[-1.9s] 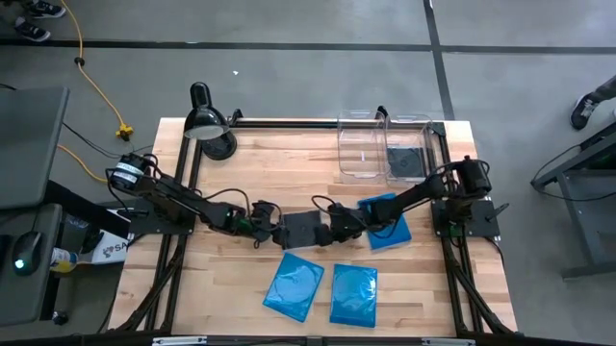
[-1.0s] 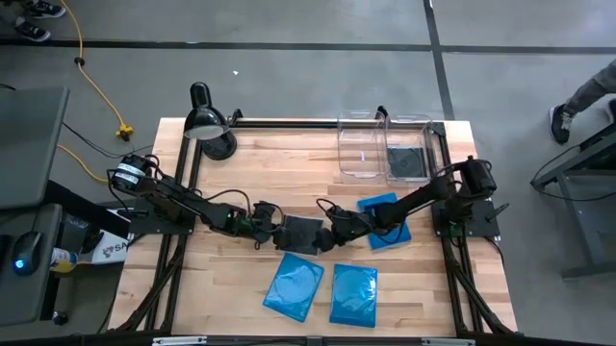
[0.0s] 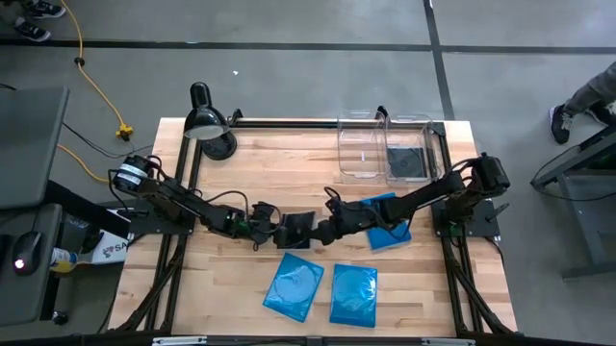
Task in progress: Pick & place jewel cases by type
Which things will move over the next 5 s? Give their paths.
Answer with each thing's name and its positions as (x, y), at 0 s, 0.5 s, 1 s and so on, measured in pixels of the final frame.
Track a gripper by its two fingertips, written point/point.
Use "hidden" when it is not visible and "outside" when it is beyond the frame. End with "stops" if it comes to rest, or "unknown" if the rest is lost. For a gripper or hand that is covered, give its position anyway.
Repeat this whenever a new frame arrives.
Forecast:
black jewel case: (295, 231) (300, 228) (308, 226) (326, 224) (340, 218) (341, 218) (341, 218) (340, 218) (336, 219) (326, 222) (320, 224)
robot's right gripper: (305, 232)/(310, 230) (302, 233)/(307, 230) (300, 226)/(304, 223) (300, 220)/(304, 217) (316, 221)/(323, 218) (337, 213)/(345, 209) (347, 206)/(348, 205) (354, 211)/(354, 211) (356, 226)/(356, 226) (344, 232)/(344, 232) (333, 239)/(333, 239)

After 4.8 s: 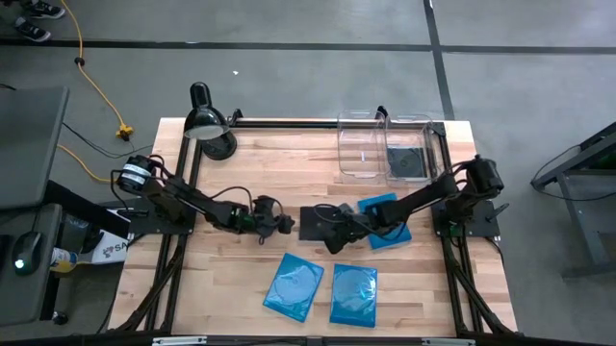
robot's left gripper: (285, 224)/(295, 226) (288, 227)/(297, 228) (290, 229)/(300, 230) (290, 228)/(300, 228) (291, 227)/(300, 227) (291, 227)/(301, 226) (291, 226)/(300, 226) (291, 226)/(301, 225) (297, 223)/(305, 225) (302, 224)/(302, 224) (304, 225)/(305, 225)
robot's right gripper: (334, 238)/(334, 238) (333, 239)/(333, 239) (333, 239)/(333, 239) (325, 234)/(325, 234) (341, 223)/(341, 223) (344, 228)/(344, 228) (340, 230)/(340, 230) (333, 233)/(333, 233) stops

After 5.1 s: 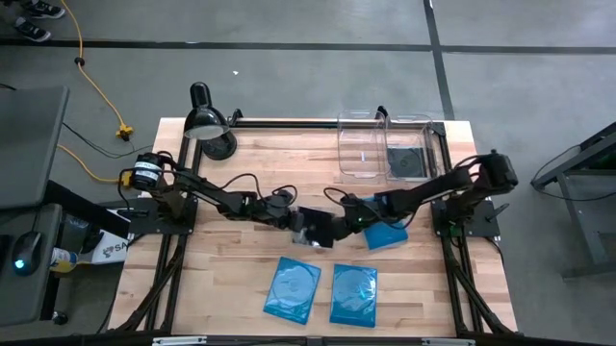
black jewel case: (315, 228) (318, 228) (323, 227) (326, 219) (320, 189) (321, 182) stops
robot's left gripper: (305, 225)/(306, 225) (311, 225)/(311, 225) (318, 223)/(318, 223) (320, 219)/(320, 219) (310, 187)/(310, 187) (311, 182)/(311, 182) stops
robot's right gripper: (334, 231)/(334, 231) (339, 221)/(339, 221) (342, 220)/(342, 220) (344, 219)/(344, 219) (364, 198)/(364, 198) (357, 194)/(357, 194) (354, 190)/(354, 189) (347, 197)/(348, 185) (340, 193)/(343, 181) (347, 192)/(350, 180) (337, 199)/(340, 187)

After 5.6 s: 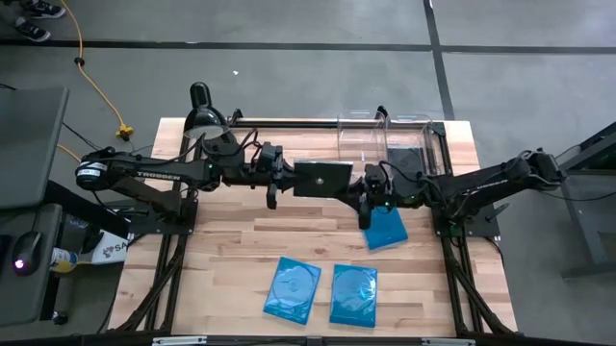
black jewel case: (322, 179) (332, 174) (343, 170) (362, 154) (394, 146) (408, 146) (409, 149) (410, 152) (408, 155) stops
robot's left gripper: (311, 178)/(311, 178) (311, 180)/(311, 180) (305, 176)/(304, 182) (296, 170)/(297, 178) (294, 172)/(295, 180) (292, 176)/(293, 183) stops
robot's right gripper: (333, 195)/(334, 191) (334, 197)/(334, 196) (349, 191)/(349, 190) (366, 178)/(367, 177) (397, 165)/(397, 165) (415, 160)/(416, 160) (411, 164)/(411, 164) (411, 166)/(412, 166) (418, 169)/(423, 169) (427, 155)/(439, 153) (420, 126)/(430, 125)

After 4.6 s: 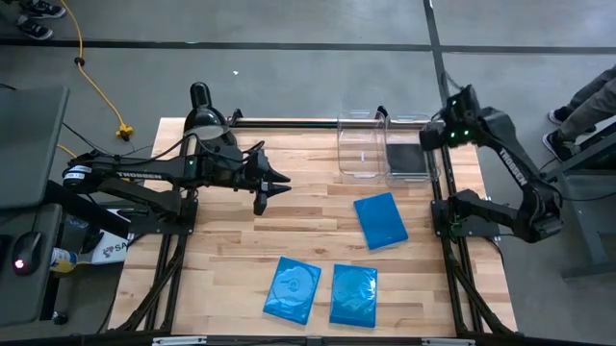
matte blue disc case: (381, 221) (381, 221) (381, 221) (381, 221) (381, 221) (381, 221) (381, 221) (381, 221) (381, 221) (379, 221) (362, 223)
robot's left gripper: (291, 181)/(292, 188) (291, 179)/(292, 186) (297, 182)/(298, 189) (314, 194)/(315, 200) (326, 204)/(328, 208) (331, 213)/(333, 215) (345, 216)/(348, 218) (351, 224)/(354, 225) (345, 220)/(350, 220) stops
robot's right gripper: (428, 145)/(441, 144) (415, 127)/(423, 126) (410, 151)/(416, 148) (406, 183)/(414, 180) (400, 203)/(411, 202) (399, 215)/(409, 213) (400, 220)/(411, 218) (400, 223)/(411, 222) (397, 225)/(408, 225) (391, 228)/(401, 227) (374, 232)/(383, 232)

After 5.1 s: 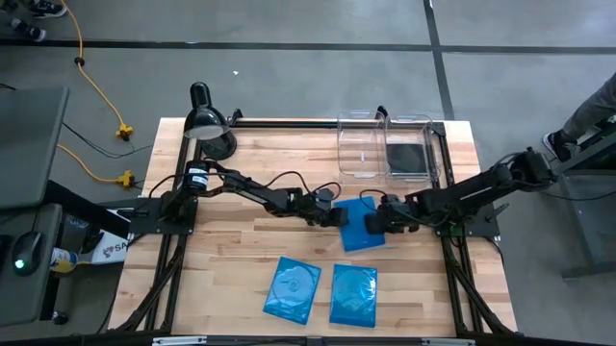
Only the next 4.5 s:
matte blue disc case: (359, 224) (348, 219) (343, 216) (343, 216) (343, 216) (340, 218) (337, 220) (340, 222) (345, 225) (345, 229)
robot's left gripper: (343, 222)/(348, 222) (340, 218)/(345, 219) (329, 214)/(334, 214) (322, 206)/(328, 208) (314, 207)/(320, 208) (318, 217)/(324, 218) (318, 217)/(323, 218) (321, 219)/(327, 220) (331, 222)/(336, 223) (330, 224)/(334, 226)
robot's right gripper: (371, 232)/(380, 231) (370, 229)/(379, 229) (370, 228)/(380, 228) (369, 228)/(378, 227) (366, 225)/(375, 224) (357, 230)/(366, 229) (345, 230)/(352, 229) (341, 232)/(347, 231) (338, 228)/(343, 228) (345, 235)/(345, 235)

